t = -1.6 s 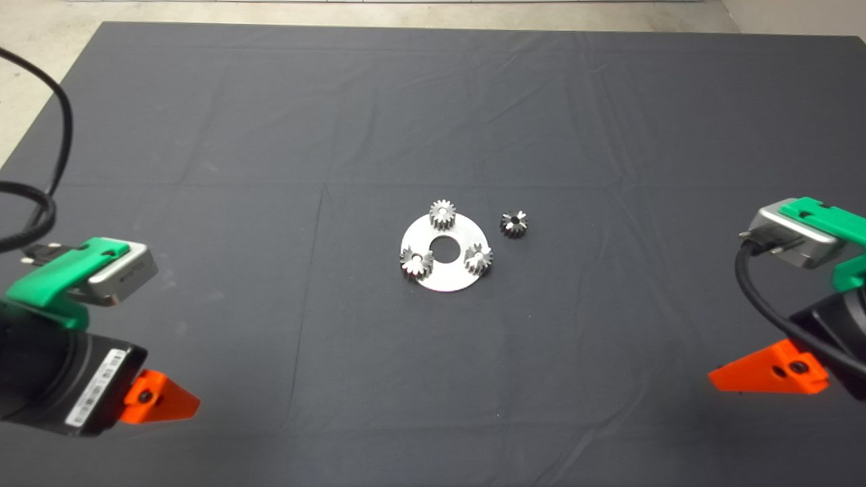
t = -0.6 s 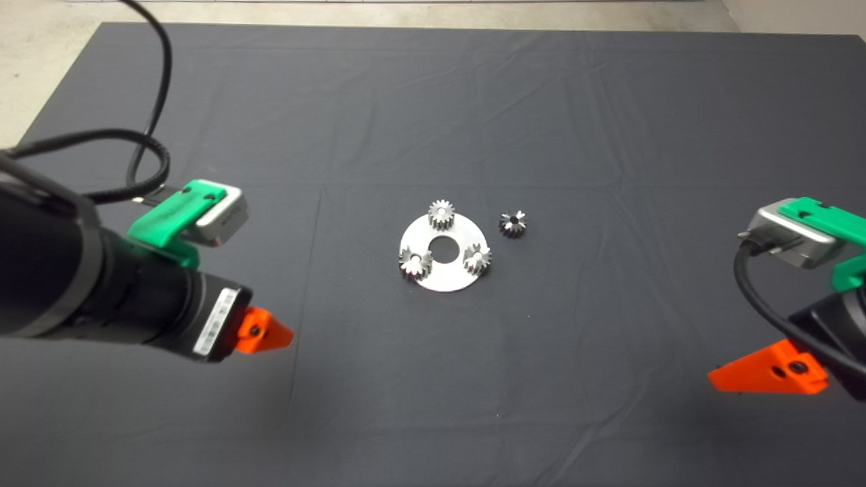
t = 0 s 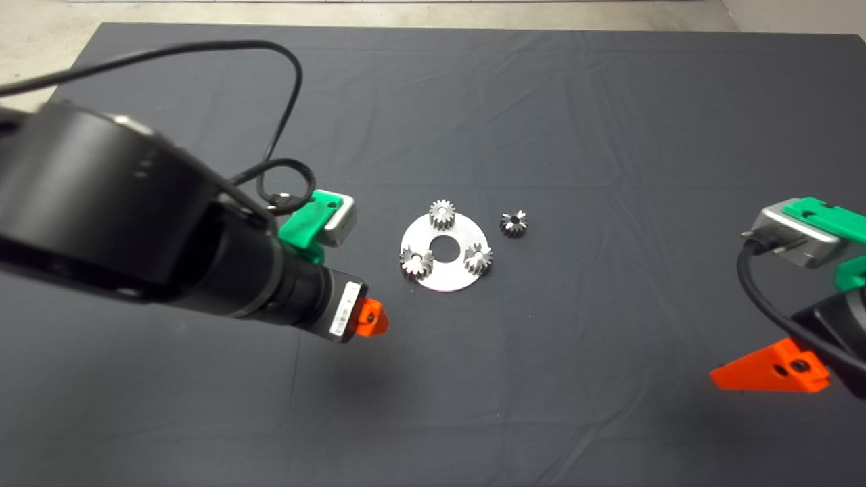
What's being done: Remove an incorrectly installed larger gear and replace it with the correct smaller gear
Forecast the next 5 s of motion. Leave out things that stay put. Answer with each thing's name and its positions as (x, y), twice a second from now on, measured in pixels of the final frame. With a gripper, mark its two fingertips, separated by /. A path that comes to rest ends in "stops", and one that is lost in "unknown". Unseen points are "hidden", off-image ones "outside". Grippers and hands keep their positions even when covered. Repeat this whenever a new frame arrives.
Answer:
robot's left gripper: (302, 301)/(377, 323) (347, 292)/(417, 311) (375, 289)/(438, 310) (405, 270)/(464, 291) (399, 253)/(456, 273) (399, 248)/(454, 267) (399, 256)/(454, 275) (408, 258)/(457, 276) (408, 258)/(451, 276) (406, 253)/(442, 270) (403, 260)/(438, 278)

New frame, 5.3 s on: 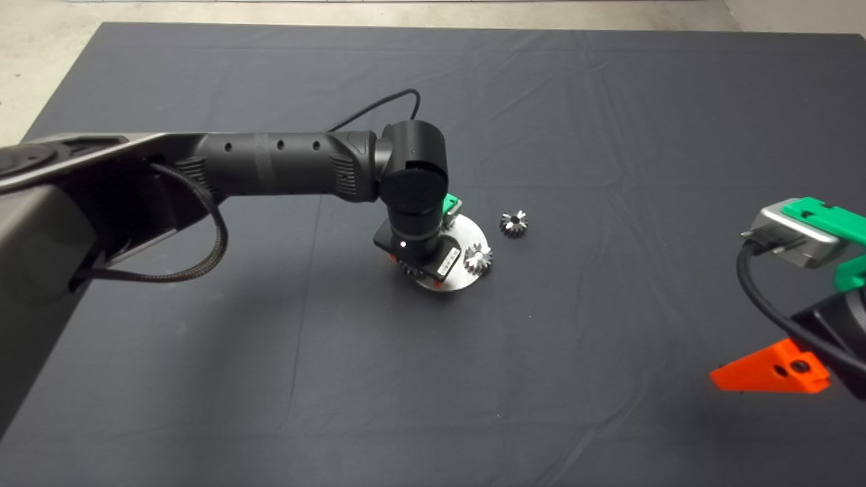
large silver gear: (417, 264) (417, 264) (417, 264) (417, 264) (416, 261) (414, 239) (392, 245) (343, 266) (345, 287) (346, 291) (346, 295)
robot's left gripper: (406, 263)/(438, 280) (406, 263)/(434, 277) (407, 262)/(431, 274) (407, 262)/(430, 274) (407, 262)/(429, 273) (406, 232)/(430, 243) (383, 245)/(407, 256) (332, 266)/(357, 274) (337, 282)/(362, 291) (338, 289)/(365, 298) (336, 288)/(369, 300)
robot's right gripper: (727, 379)/(801, 342) (727, 379)/(801, 342) (727, 379)/(801, 342) (727, 379)/(801, 342) (727, 379)/(801, 342) (727, 379)/(801, 342) (727, 379)/(801, 342) (727, 379)/(801, 343) (726, 379)/(801, 343) (726, 379)/(801, 343) (706, 338)/(769, 298)

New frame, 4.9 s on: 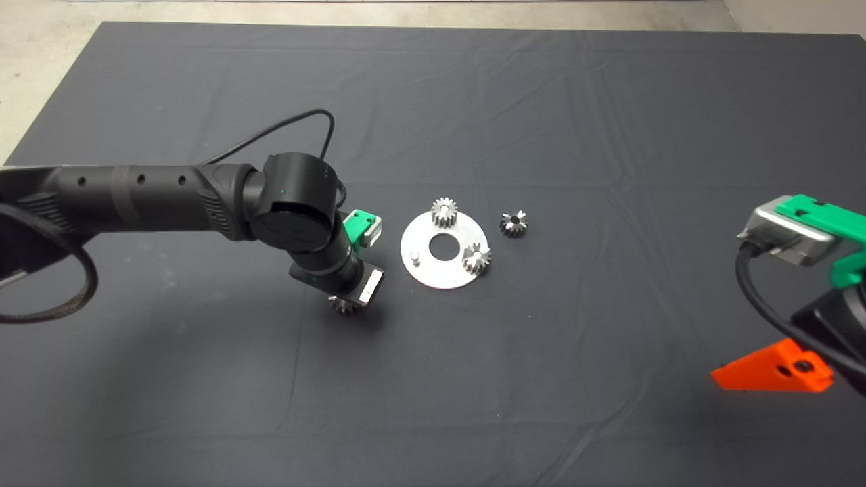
robot's left gripper: (337, 289)/(368, 300) (318, 238)/(359, 252) (239, 252)/(300, 275) (205, 290)/(276, 319) (201, 290)/(280, 322) (190, 294)/(271, 324) (185, 297)/(266, 326) stops
robot's right gripper: (725, 372)/(793, 330) (626, 260)/(677, 226) (599, 229)/(629, 192) (548, 221)/(568, 186) (522, 214)/(540, 174) (515, 235)/(532, 197) (517, 226)/(534, 186) (513, 233)/(529, 192) (511, 230)/(528, 187) (504, 237)/(520, 196) (502, 241)/(515, 205)

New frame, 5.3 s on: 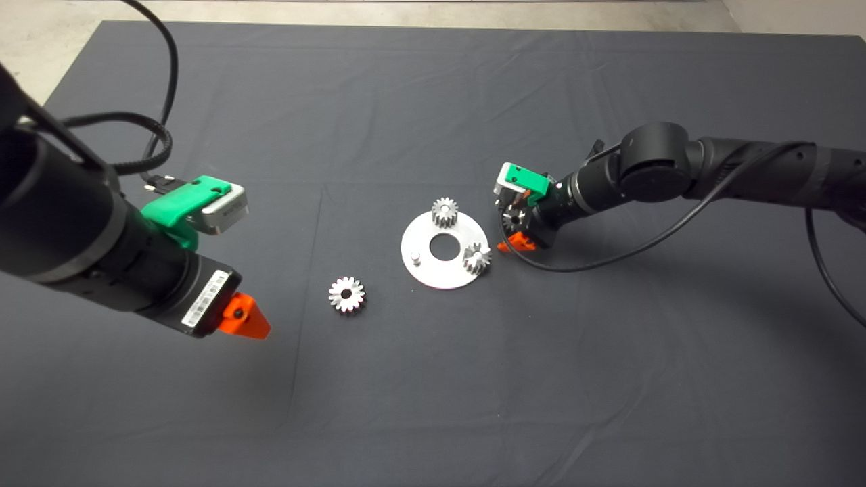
small silver gear: (514, 223) (514, 223) (514, 222) (514, 221) (514, 220) (522, 206) (531, 144) (491, 164) (459, 194) (441, 228) (434, 239)
robot's left gripper: (178, 301)/(260, 328) (178, 301)/(260, 328) (178, 301)/(260, 328) (178, 301)/(260, 328) (178, 301)/(260, 328) (178, 301)/(260, 328) (178, 301)/(260, 329) (160, 309)/(244, 328) (167, 313)/(250, 335) stops
robot's right gripper: (503, 242)/(516, 209) (503, 232)/(516, 205) (505, 229)/(516, 206) (506, 228)/(515, 208) (507, 226)/(515, 210) (512, 224)/(521, 208) (529, 145)/(540, 129) (488, 176)/(498, 158) (457, 205)/(467, 185) (438, 247)/(446, 225) (428, 249)/(437, 227)

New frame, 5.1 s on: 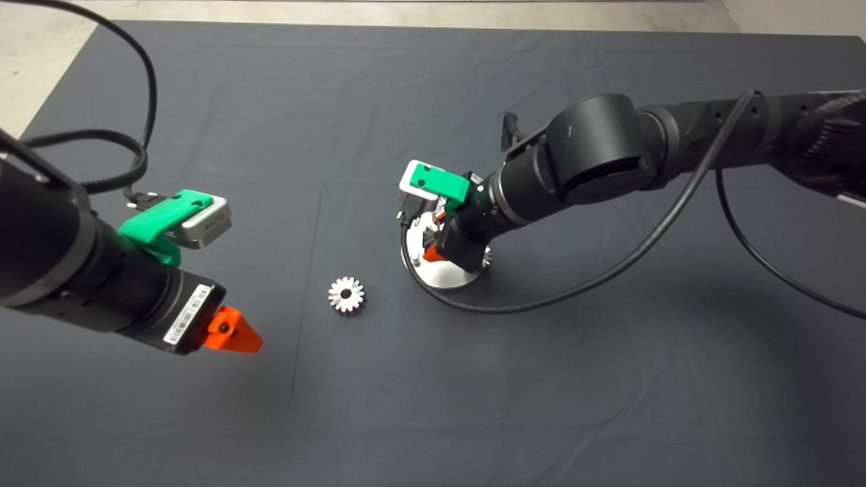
small silver gear: (433, 239) (425, 242) (427, 244) (423, 246) (418, 247) stops
robot's right gripper: (427, 251)/(436, 228) (418, 252)/(427, 230) (420, 251)/(429, 230) (420, 256)/(429, 235) (412, 255)/(422, 234) (402, 254)/(412, 233) (404, 262)/(414, 242) stops

